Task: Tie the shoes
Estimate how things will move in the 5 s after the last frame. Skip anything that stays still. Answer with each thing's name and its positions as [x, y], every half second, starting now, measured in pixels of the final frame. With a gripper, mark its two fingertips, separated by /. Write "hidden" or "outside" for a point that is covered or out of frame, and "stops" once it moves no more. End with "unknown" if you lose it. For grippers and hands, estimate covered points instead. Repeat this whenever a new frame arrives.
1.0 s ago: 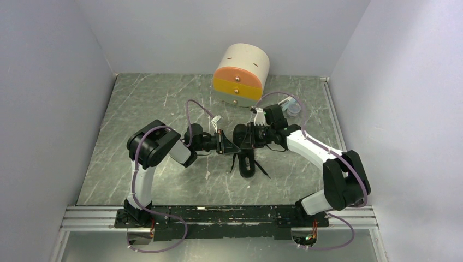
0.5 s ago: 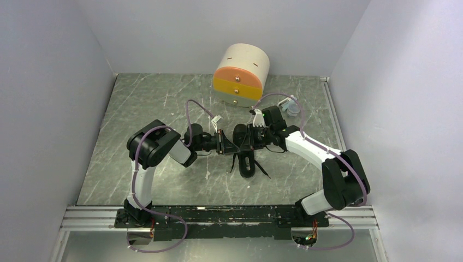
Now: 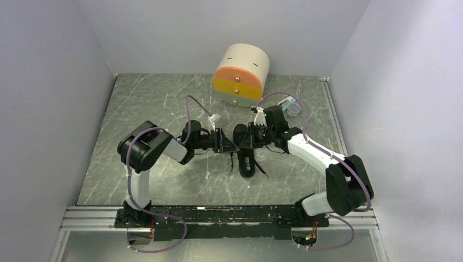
robot's left gripper: [237, 149]/[240, 150] [235, 154]/[241, 157] [237, 162]/[243, 163] [241, 161]/[242, 161] [245, 164]/[245, 164] [244, 169]/[244, 169] [239, 174]/[239, 174] [232, 175]/[232, 175] [226, 177]/[226, 177] [225, 177]/[225, 177] [216, 175]/[222, 177]
robot's right gripper: [241, 146]/[241, 146] [241, 146]/[242, 146] [241, 146]/[242, 146] [241, 146]/[241, 146] [242, 144]/[242, 144] [247, 138]/[247, 139] [256, 138]/[257, 138] [264, 139]/[264, 140] [266, 141]/[266, 141] [267, 142]/[267, 142] [264, 134]/[273, 138]

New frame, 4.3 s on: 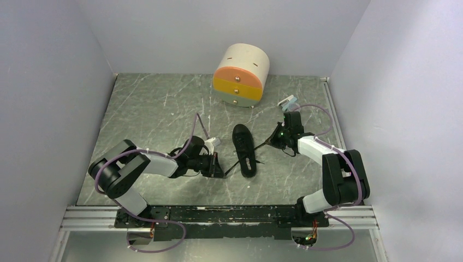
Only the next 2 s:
robot's left gripper: [225, 177]/[225, 177] [219, 178]/[223, 179] [215, 155]/[223, 159] [200, 94]/[219, 105] [140, 65]/[164, 79]
robot's right gripper: [267, 141]/[267, 142] [266, 139]/[269, 140] [267, 124]/[279, 126] [277, 96]/[299, 97] [321, 78]/[349, 84]

